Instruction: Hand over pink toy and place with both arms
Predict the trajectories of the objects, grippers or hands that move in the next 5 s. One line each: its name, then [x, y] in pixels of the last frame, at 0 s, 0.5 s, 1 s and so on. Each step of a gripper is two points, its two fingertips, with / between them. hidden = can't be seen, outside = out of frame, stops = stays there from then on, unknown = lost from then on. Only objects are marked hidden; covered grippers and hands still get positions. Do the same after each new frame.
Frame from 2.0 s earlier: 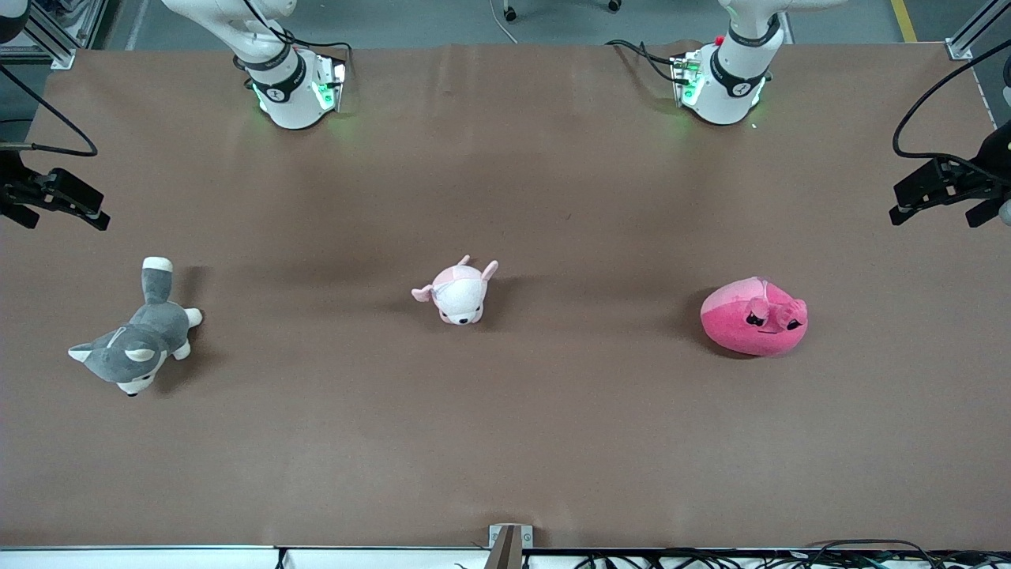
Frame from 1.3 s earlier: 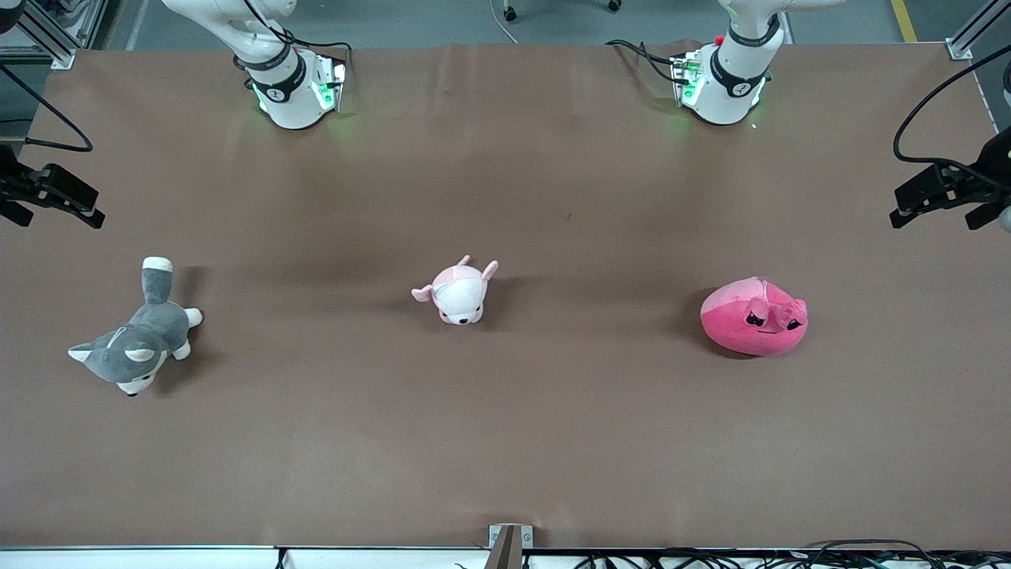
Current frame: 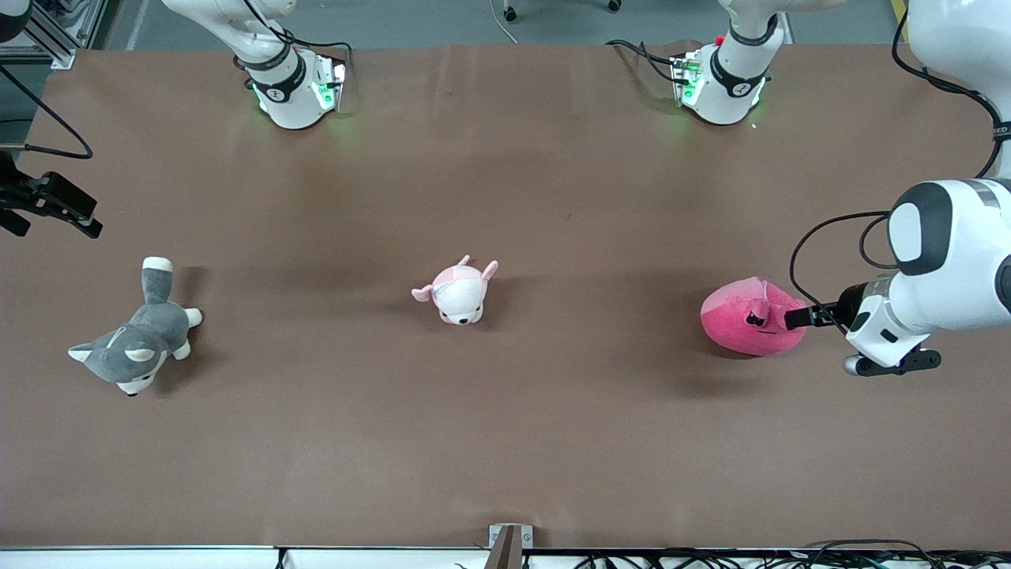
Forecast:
round bright pink plush toy: [753, 316] [753, 316] [752, 317] [741, 315] [676, 292] [590, 264] [505, 237] [441, 217] stops
robot's left gripper: [789, 321]/[836, 315] [782, 321]/[816, 316] [787, 322]/[793, 321] [779, 319]/[783, 318] [704, 286]/[708, 284] [552, 227]/[556, 226] [441, 188]/[445, 188] stops
robot's right gripper: [28, 230]/[95, 232] [30, 234]/[97, 236] [35, 213]/[102, 215] [30, 214]/[97, 216] [76, 229]/[136, 227] [159, 233]/[191, 228] [252, 244]/[275, 235] [308, 234]/[333, 228] [343, 212]/[372, 206] [368, 179]/[400, 174] [373, 178]/[406, 172]

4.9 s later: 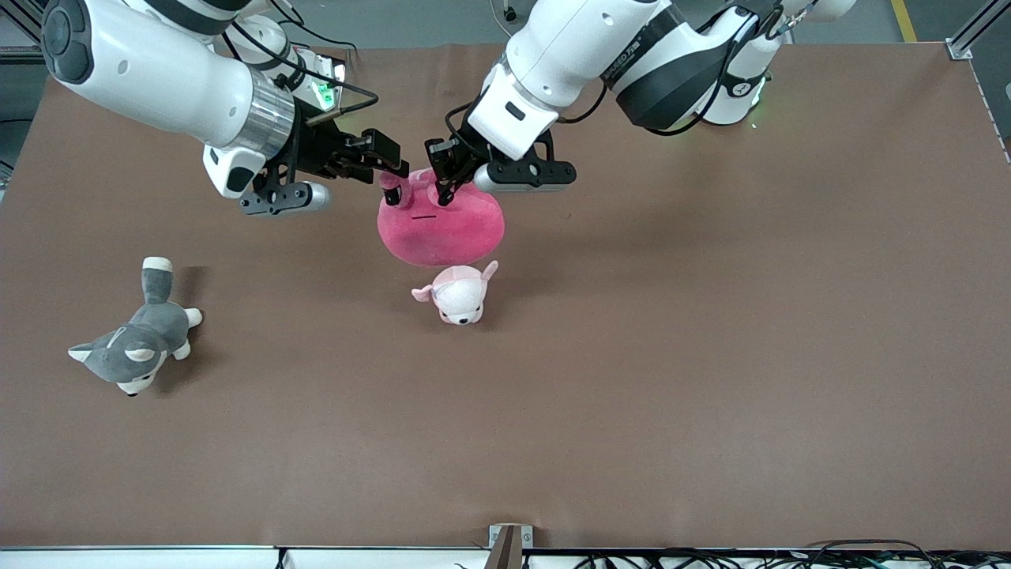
round bright pink plush toy: [441, 218] [442, 220] [445, 221] [430, 224] [401, 245] [313, 286] [263, 309] [290, 313] [290, 315] [278, 315] [280, 315]
robot's left gripper: [439, 190]/[444, 190] [441, 192]/[446, 192] [443, 193]/[448, 193] [444, 193]/[449, 193] [439, 186]/[483, 184] [589, 120]/[653, 118] [761, 165]/[826, 160] [858, 194]/[925, 195] [854, 197]/[922, 198] [867, 205]/[934, 204] [877, 213]/[943, 210]
robot's right gripper: [373, 177]/[407, 171] [376, 177]/[408, 171] [388, 178]/[408, 174] [399, 180]/[402, 180] [386, 187]/[389, 187] [261, 264]/[264, 264] [243, 295]/[246, 294] [254, 298]/[255, 296] [262, 286]/[264, 285] [262, 292]/[264, 291] [250, 291]/[251, 289]

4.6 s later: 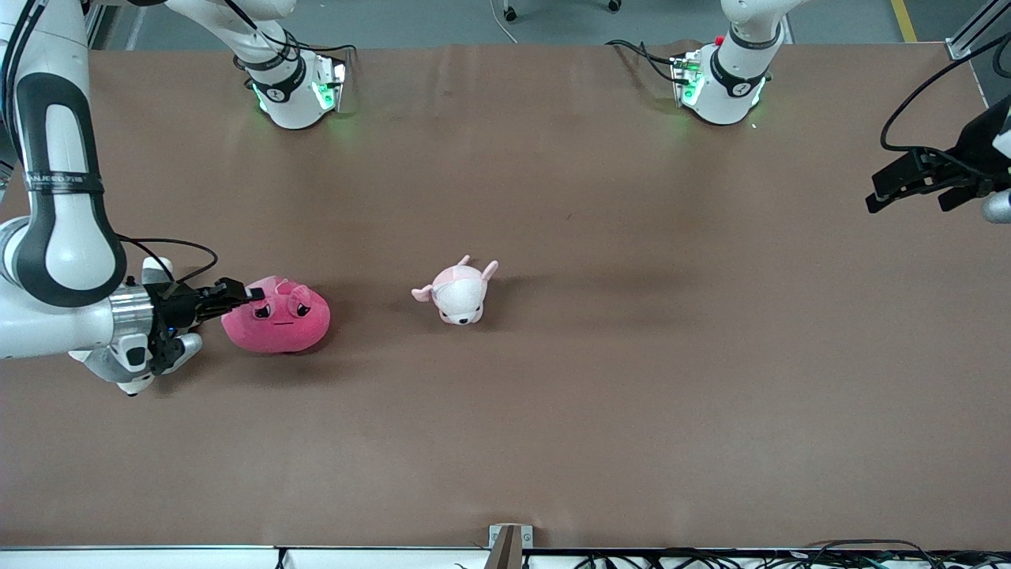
robot's left gripper: [871, 207]/[938, 205] [876, 213]/[941, 210] [868, 214]/[935, 211] [868, 214]/[935, 211] [869, 214]/[936, 211] [867, 218]/[934, 214] [873, 213]/[940, 209] [872, 213]/[939, 211] [880, 215]/[948, 215] [884, 221]/[953, 220] [885, 222]/[954, 221]
robot's right gripper: [260, 294]/[262, 293] [249, 291]/[251, 289] [253, 293]/[254, 291] [257, 292]/[258, 291] [261, 292]/[262, 290] [264, 297]/[269, 292] [218, 312]/[246, 303] [113, 280]/[166, 280] [13, 259]/[80, 263] outside/[56, 262] [7, 246]/[75, 249]

